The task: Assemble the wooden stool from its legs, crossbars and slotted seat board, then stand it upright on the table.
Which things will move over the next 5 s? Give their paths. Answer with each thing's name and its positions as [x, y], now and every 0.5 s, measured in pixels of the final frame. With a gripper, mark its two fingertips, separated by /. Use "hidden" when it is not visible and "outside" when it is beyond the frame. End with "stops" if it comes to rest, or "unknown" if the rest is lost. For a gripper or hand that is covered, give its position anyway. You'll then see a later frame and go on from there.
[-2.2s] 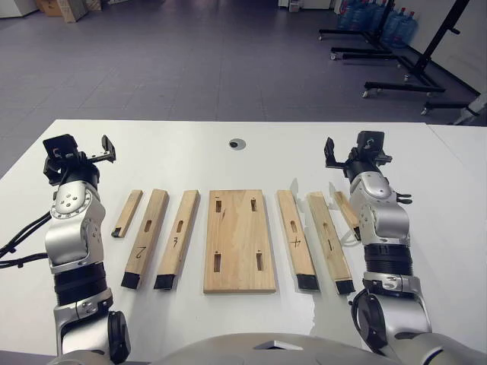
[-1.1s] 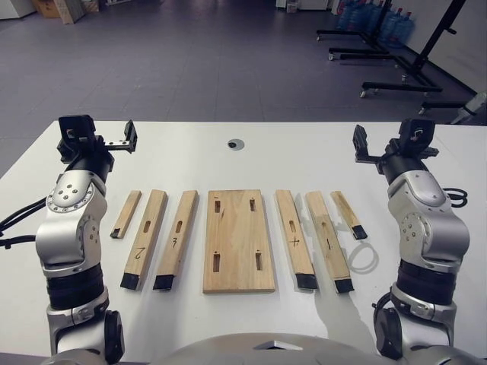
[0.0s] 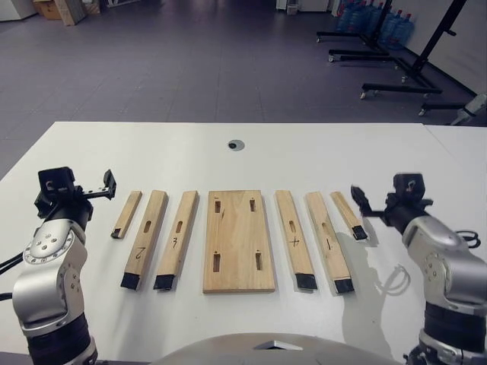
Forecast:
short wooden crossbar: [348, 215] [348, 215] [347, 216] [333, 202] [301, 167] [268, 132] [247, 112] [241, 113] [236, 115] [233, 119] [205, 129]
left gripper: [58, 172]/[110, 170] [61, 172]/[112, 170] [65, 171]/[115, 170] [88, 163]/[133, 157] [142, 142]/[174, 125] [195, 121]/[215, 92] [228, 107]/[240, 76] [230, 104]/[240, 85] [232, 101]/[240, 93] [230, 103]/[238, 101] [202, 113]/[210, 111]
right gripper: [352, 186]/[398, 181] [347, 196]/[380, 192] [342, 207]/[362, 204] [326, 201]/[338, 197] [293, 169]/[305, 162] [261, 136]/[272, 127] [240, 118]/[251, 107] [236, 122]/[248, 110] [233, 125]/[244, 113] [232, 130]/[243, 118] [248, 128]/[267, 110]

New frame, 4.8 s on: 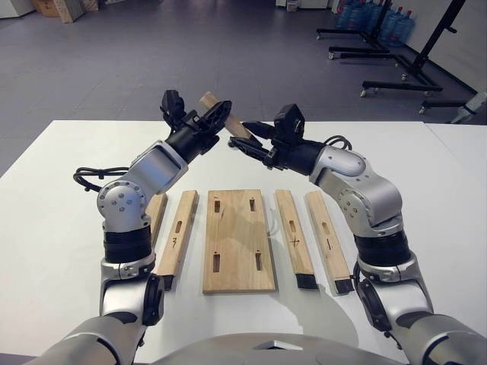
short wooden crossbar: [228, 119] [174, 145] [136, 173] [131, 190] [132, 200] [132, 205] [133, 207] stops
left gripper: [224, 103]/[231, 101] [171, 128]/[179, 127] [135, 157]/[142, 156] [129, 174]/[137, 173] [129, 184]/[137, 183] [129, 190]/[137, 189] [130, 191]/[138, 191] [133, 193]/[141, 192] [135, 197]/[145, 196] [132, 210]/[150, 210] [126, 205]/[157, 207]
right gripper: [230, 138]/[242, 122] [272, 124]/[298, 105] [294, 150]/[326, 139] [308, 160]/[341, 153] [299, 156]/[332, 147] stops

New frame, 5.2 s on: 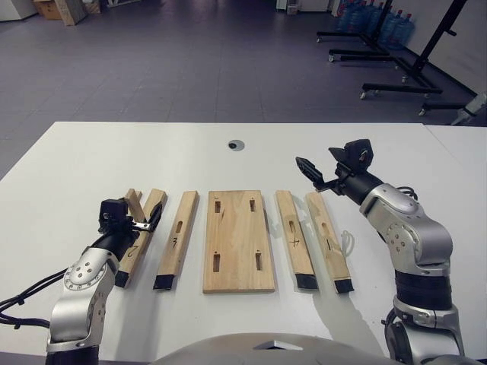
short wooden crossbar: [135, 209] [136, 210] [136, 210] [137, 208] [137, 203] [136, 201] stops
wooden leg marked 2: [141, 237] [139, 237] [139, 237] [139, 236] [139, 231] [139, 228] stops
left gripper: [123, 198]/[161, 202] [119, 161]/[158, 169] [109, 107]/[155, 117] [115, 107]/[159, 116] [115, 116]/[156, 127] [102, 126]/[143, 142] [116, 227]/[147, 246] [124, 228]/[158, 243] [128, 228]/[164, 236] [129, 229]/[159, 236] [131, 230]/[155, 235]
right gripper: [296, 157]/[329, 148] [296, 155]/[329, 147] [297, 151]/[329, 143] [295, 149]/[329, 141] [302, 148]/[336, 140] [320, 153]/[356, 148] [329, 159]/[367, 155] [321, 156]/[358, 151] [315, 154]/[351, 148] [313, 154]/[348, 148] [311, 154]/[346, 148]

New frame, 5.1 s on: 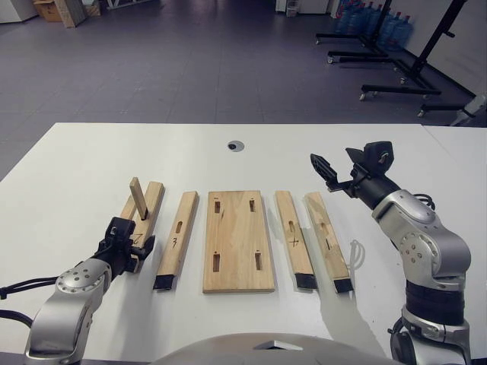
short wooden crossbar: [139, 198] [146, 140] [152, 81] [158, 22] [193, 47] [203, 70] [212, 80] [221, 86] [224, 87] [225, 90] [234, 97]
wooden leg marked 2: [142, 226] [163, 167] [183, 108] [203, 49] [241, 69] [252, 89] [260, 100] [268, 107] [271, 108] [273, 111] [281, 114]
left gripper: [131, 230]/[154, 235] [147, 183]/[170, 187] [163, 137]/[185, 140] [180, 90]/[200, 92] [217, 114]/[229, 114] [231, 129]/[241, 130] [237, 137]/[249, 141] [242, 143]/[255, 149] [245, 144]/[257, 150] [249, 142]/[259, 149] [236, 144]/[245, 150]
right gripper: [310, 154]/[345, 148] [320, 120]/[344, 114] [329, 86]/[342, 79] [338, 52]/[340, 45] [306, 52]/[328, 31] [274, 64]/[295, 42] [265, 64]/[284, 42] [261, 62]/[279, 40] [256, 63]/[270, 45] [258, 68]/[267, 56] [266, 74]/[271, 67]

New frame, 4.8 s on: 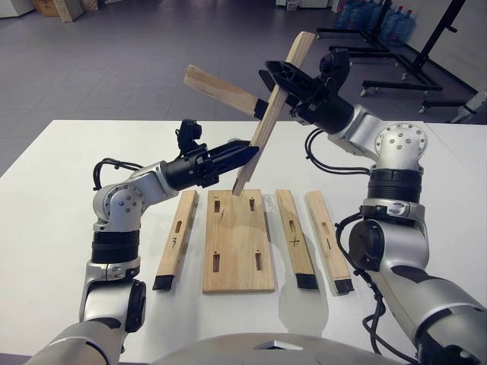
short wooden crossbar: [226, 92] [247, 104] [264, 114] [265, 118] [255, 132] [252, 137] [257, 124] [261, 128] [255, 140] [256, 121] [259, 92]
wooden leg marked 2: [274, 113] [292, 116] [306, 119] [302, 122] [294, 139] [289, 146] [296, 137] [300, 142] [294, 151] [294, 137] [292, 117]
left gripper: [251, 141]/[259, 148] [212, 147]/[223, 153] [181, 152]/[194, 157] [182, 157]/[196, 160] [186, 160]/[200, 163] [192, 167]/[206, 170] [199, 194]/[219, 213] [200, 208]/[221, 234] [203, 231]/[223, 258] [204, 220]/[224, 246] [205, 197]/[226, 219]
right gripper: [259, 71]/[266, 62] [278, 78]/[279, 76] [293, 85]/[288, 89] [290, 93]/[283, 102] [282, 109]/[279, 117] [280, 117]/[280, 127] [289, 106]/[290, 116] [294, 109]/[296, 120] [285, 120]/[287, 131] [289, 105]/[289, 110] [295, 82]/[293, 79]

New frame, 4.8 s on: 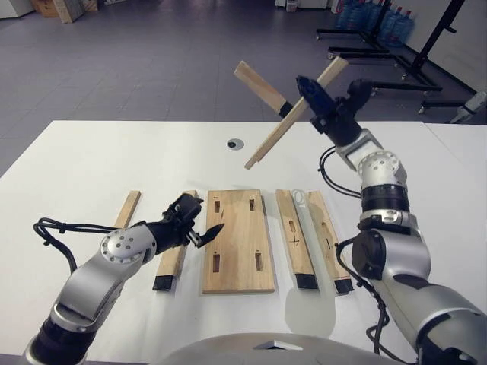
short wooden crossbar: [263, 89] [253, 97] [242, 106] [238, 107] [243, 97] [257, 121] [250, 143] [251, 144] [251, 147] [249, 150] [247, 154]
wooden leg marked 2: [297, 113] [285, 121] [273, 130] [267, 132] [271, 124] [298, 137] [291, 148] [292, 149] [292, 151] [289, 156] [285, 160]
left gripper: [204, 200]/[224, 224] [207, 192]/[229, 212] [210, 184]/[233, 200] [212, 180]/[237, 194] [215, 181]/[240, 196] [195, 220]/[215, 242] [201, 229]/[221, 253] [205, 234]/[218, 258] [200, 217]/[217, 240] [198, 207]/[217, 230] [197, 200]/[217, 223]
right gripper: [301, 79]/[298, 76] [287, 88]/[286, 83] [274, 96]/[275, 90] [268, 99]/[271, 92] [274, 93]/[277, 86] [289, 102]/[293, 108] [278, 120]/[280, 133] [279, 122]/[281, 135] [279, 125]/[280, 138] [276, 129]/[278, 142] [274, 134]/[275, 146]

